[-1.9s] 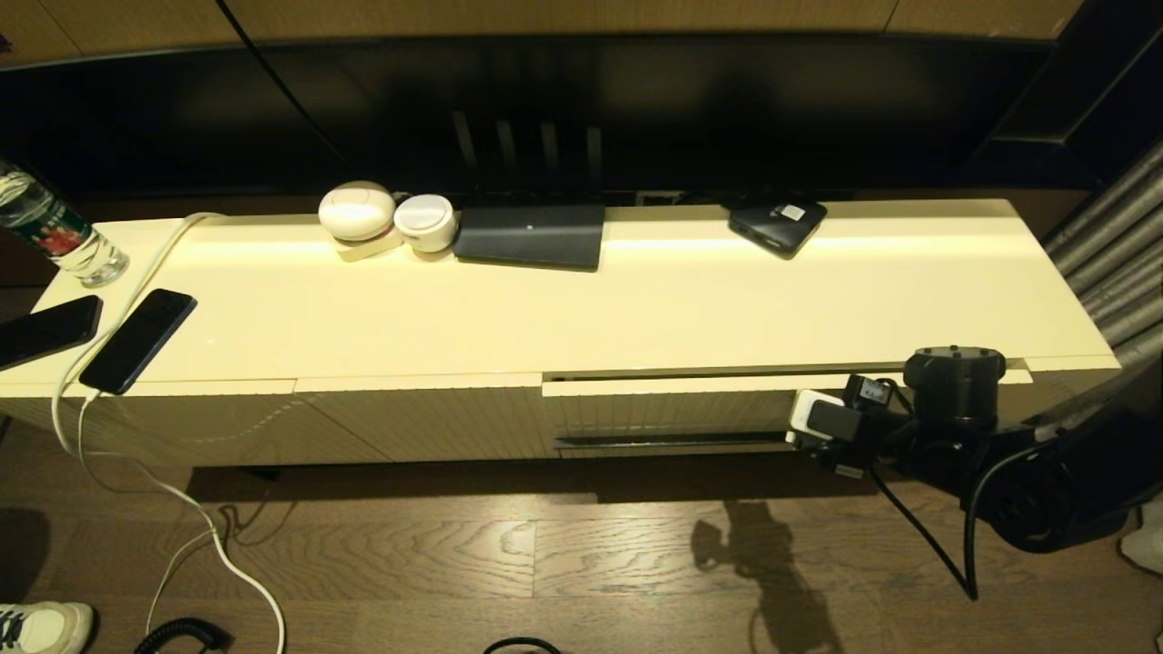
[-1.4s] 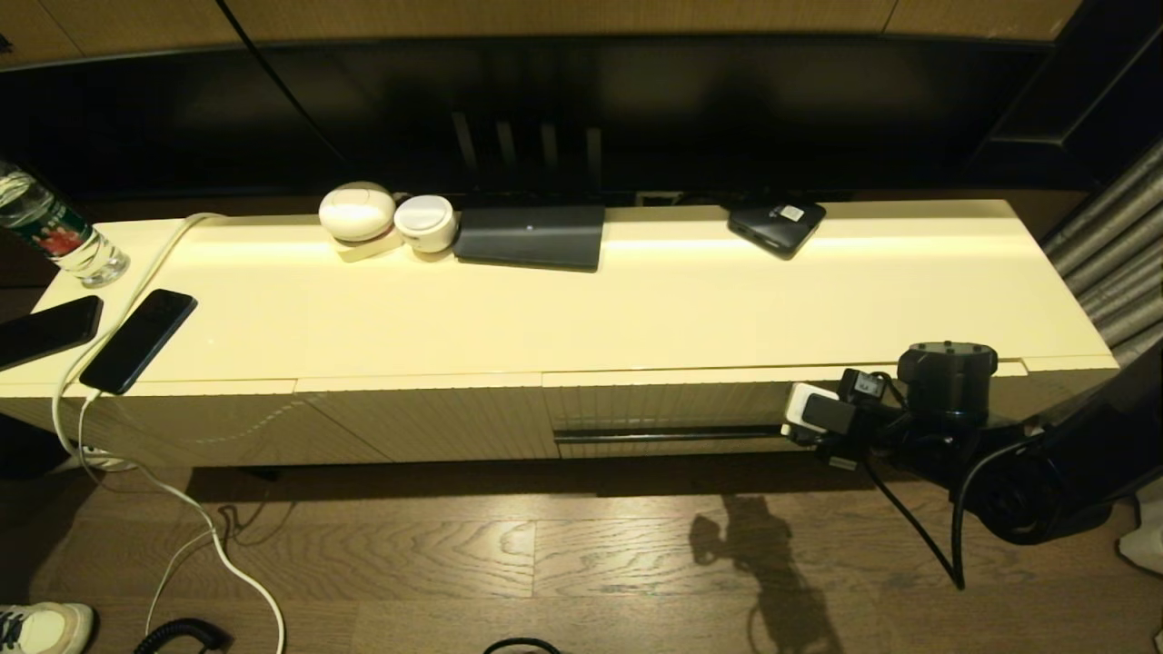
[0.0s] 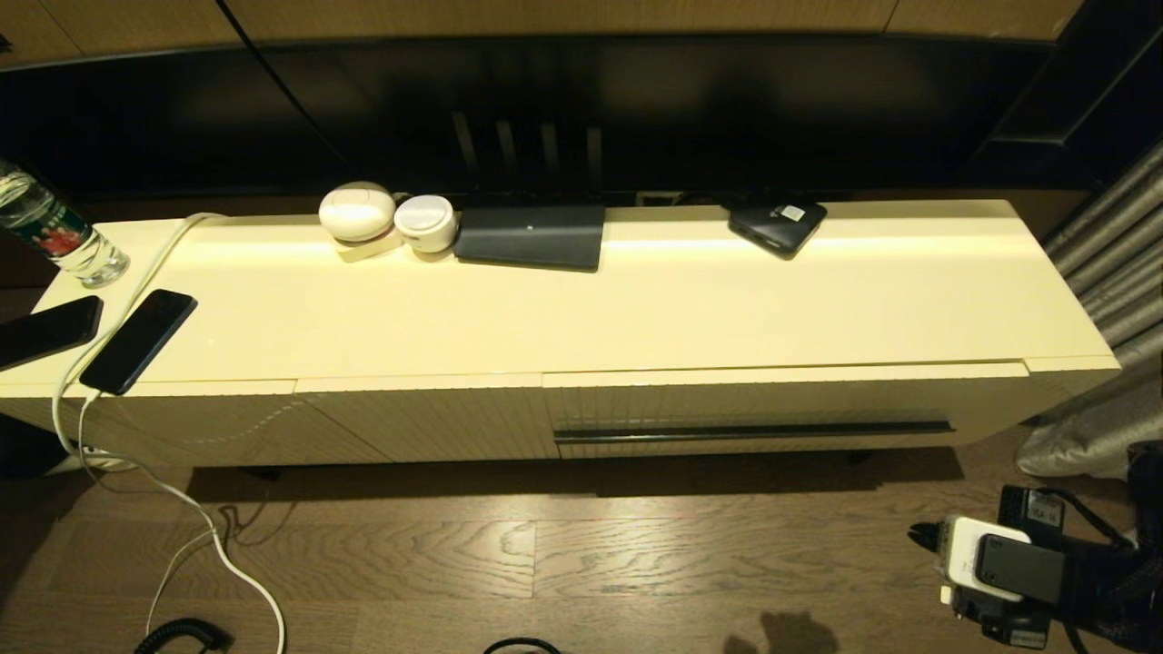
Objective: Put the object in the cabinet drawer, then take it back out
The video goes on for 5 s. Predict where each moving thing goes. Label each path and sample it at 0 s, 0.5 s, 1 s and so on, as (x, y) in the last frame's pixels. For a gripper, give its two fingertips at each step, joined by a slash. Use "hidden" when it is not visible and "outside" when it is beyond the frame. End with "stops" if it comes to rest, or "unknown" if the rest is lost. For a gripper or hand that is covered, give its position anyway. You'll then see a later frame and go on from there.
robot's right gripper: (915, 534)/(915, 531) (858, 542)/(858, 540) (807, 509)/(807, 507) (802, 516)/(803, 497) (807, 548)/(805, 485) (807, 554)/(799, 477) (808, 547)/(798, 468) (801, 532)/(792, 454) (792, 514)/(786, 440) (790, 510)/(785, 436) (787, 502)/(782, 430)

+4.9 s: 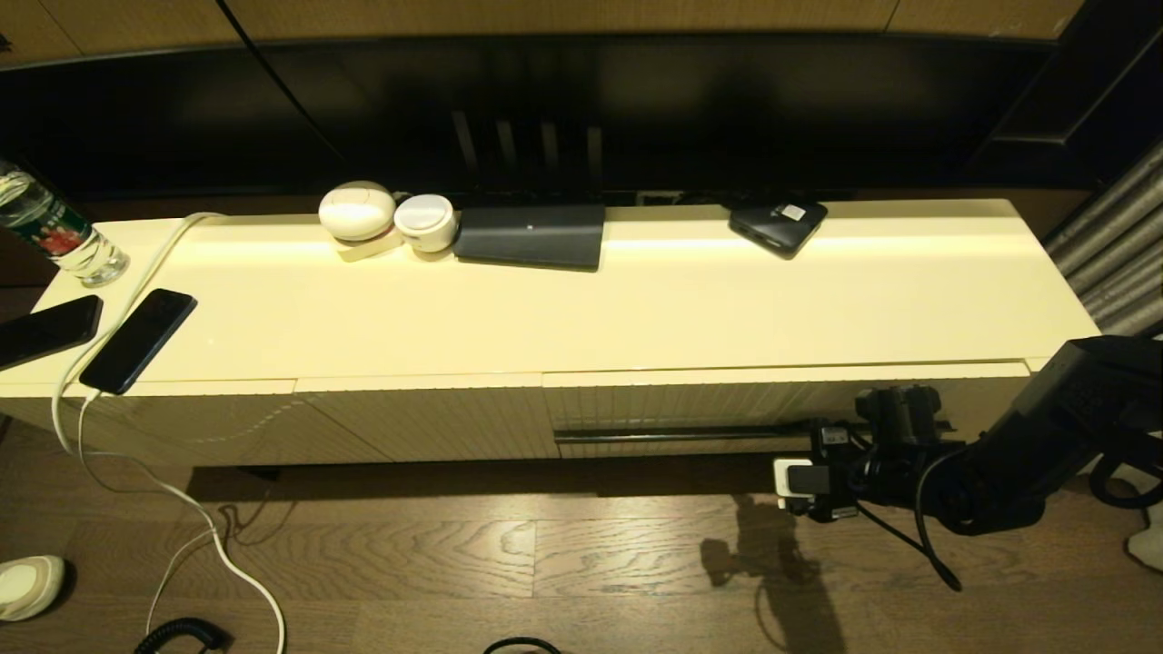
cream cabinet drawer: (769, 345) (769, 345) (772, 356) (775, 373) stops
robot's right gripper: (787, 502)/(783, 430) (788, 510)/(782, 437) (790, 523)/(783, 449) (798, 548)/(787, 471) (810, 570)/(793, 489) (818, 546)/(803, 463) (879, 541)/(867, 471) (1005, 599)/(1005, 596) (972, 501)/(973, 500) (853, 427)/(855, 427) (813, 402)/(815, 402)

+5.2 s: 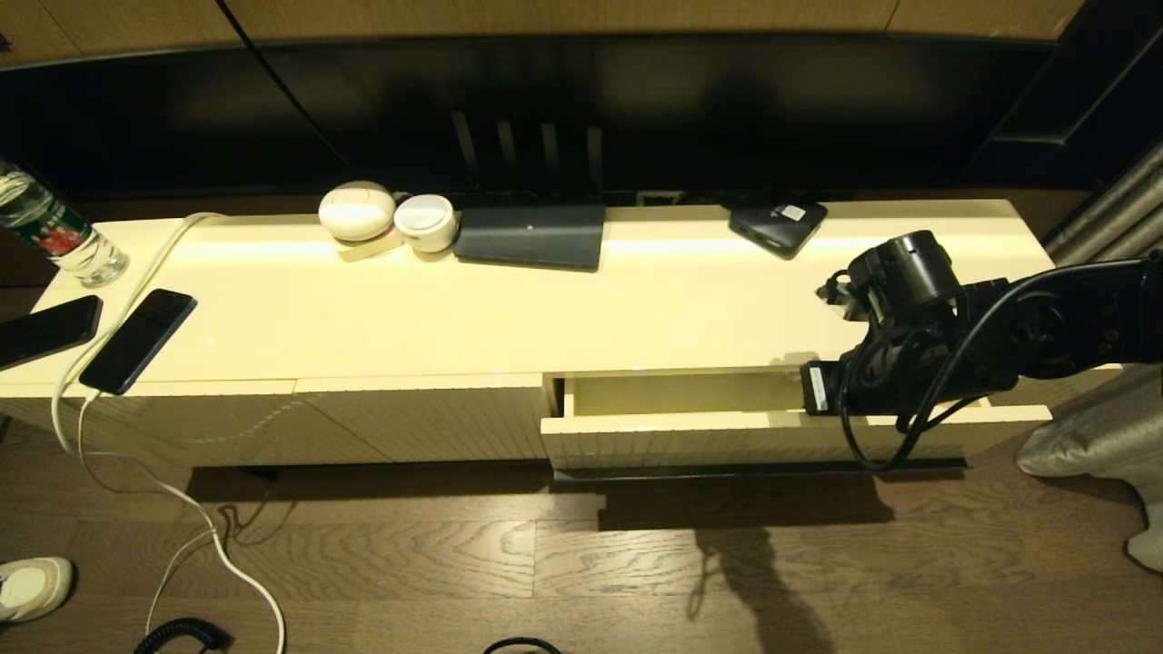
cream cabinet drawer: (778, 381) (778, 382) (780, 396) (785, 419) (790, 439) (794, 460) stops
clear plastic bottle with white cap: hidden hidden hidden (832, 396) (845, 440) (854, 474) (858, 486) stops
robot's right gripper: (808, 403)/(810, 403) (802, 398)/(803, 398) (804, 429)/(806, 429) (814, 457)/(815, 457) (829, 504)/(831, 504) (831, 540)/(833, 540) (835, 553)/(837, 553) (838, 508)/(839, 508) (873, 452)/(874, 452) (932, 410)/(932, 408) (894, 433)/(893, 432)

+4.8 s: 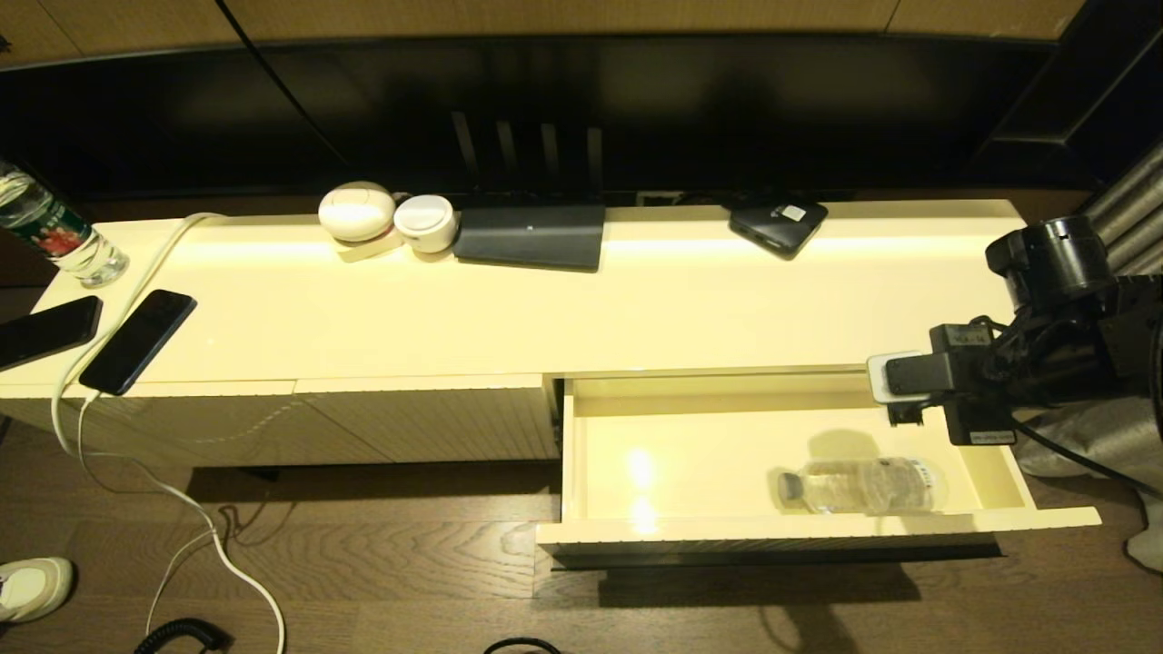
robot's right gripper: (904, 401)/(904, 399) (883, 464)/(883, 462) (890, 464)/(882, 447) (898, 469)/(874, 414) (896, 484)/(866, 416) (889, 497)/(857, 425) (886, 503)/(854, 429) (877, 498)/(846, 424) (874, 499)/(843, 425) (868, 504)/(837, 431) (860, 500)/(835, 441)

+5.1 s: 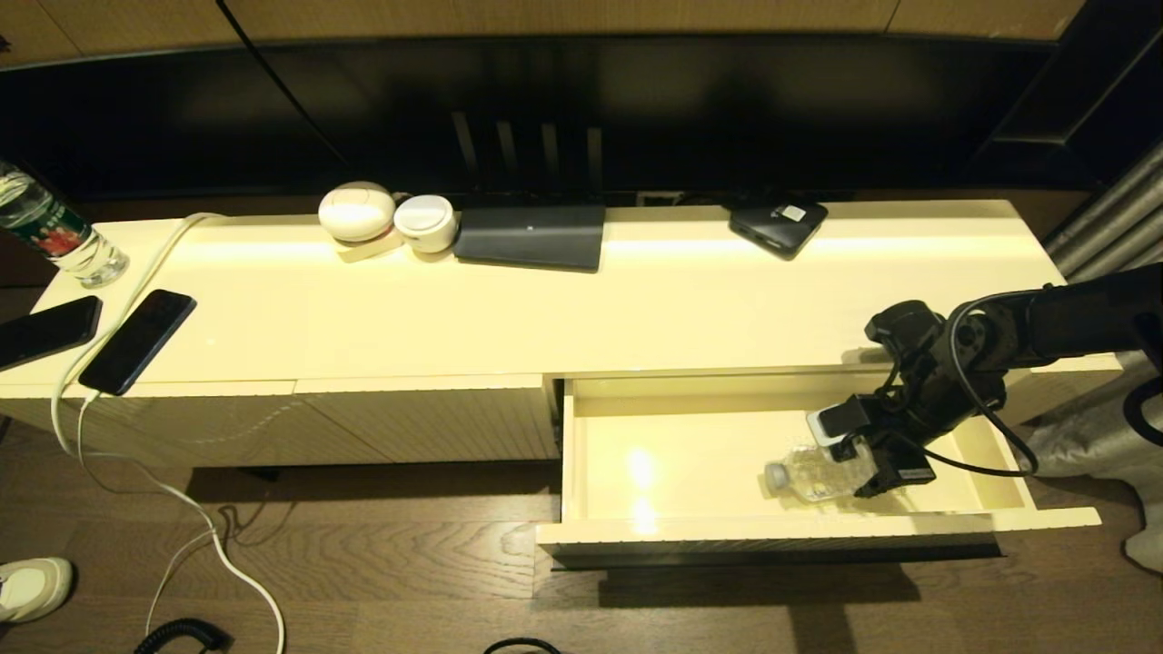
clear plastic bottle with white cap: (843, 470) (844, 467) (849, 447) (861, 397) (878, 309) (894, 183) (903, 173) (900, 210) (885, 225) (881, 229) (881, 234)
robot's right gripper: (856, 493)/(837, 446) (854, 488)/(839, 453) (857, 462)/(845, 426) (884, 434)/(874, 394) (875, 329)/(892, 292) (863, 194)/(908, 185) (874, 176)/(918, 184) (877, 201)/(916, 216) (863, 213)/(902, 228) (852, 226)/(895, 240) (847, 207)/(918, 228)

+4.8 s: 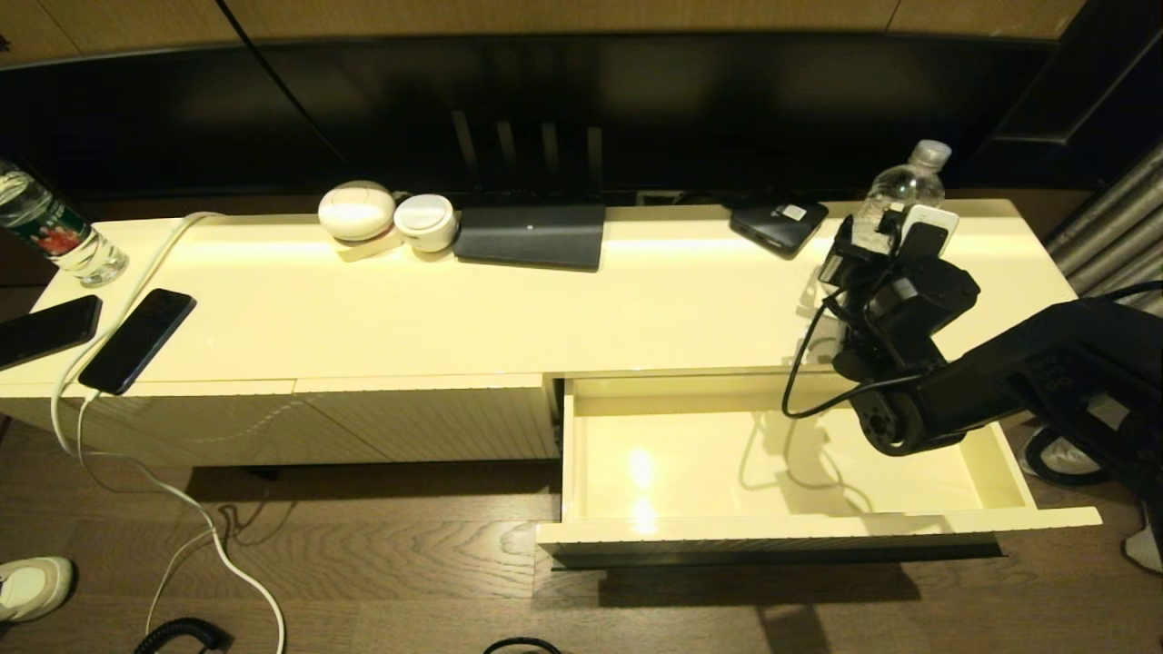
cream cabinet drawer: (796, 465) (796, 465) (796, 465) (796, 465) (796, 465) (796, 465) (796, 465) (796, 465) (796, 465) (791, 444) (786, 423)
robot's right gripper: (846, 218)/(908, 238) (855, 178)/(936, 199) (944, 36)/(1065, 61) (1019, 64)/(1118, 52) (996, 328)/(998, 327) (952, 548)/(952, 545) outside outside (849, 644)/(849, 642) (830, 574)/(830, 572) (822, 518)/(823, 516)

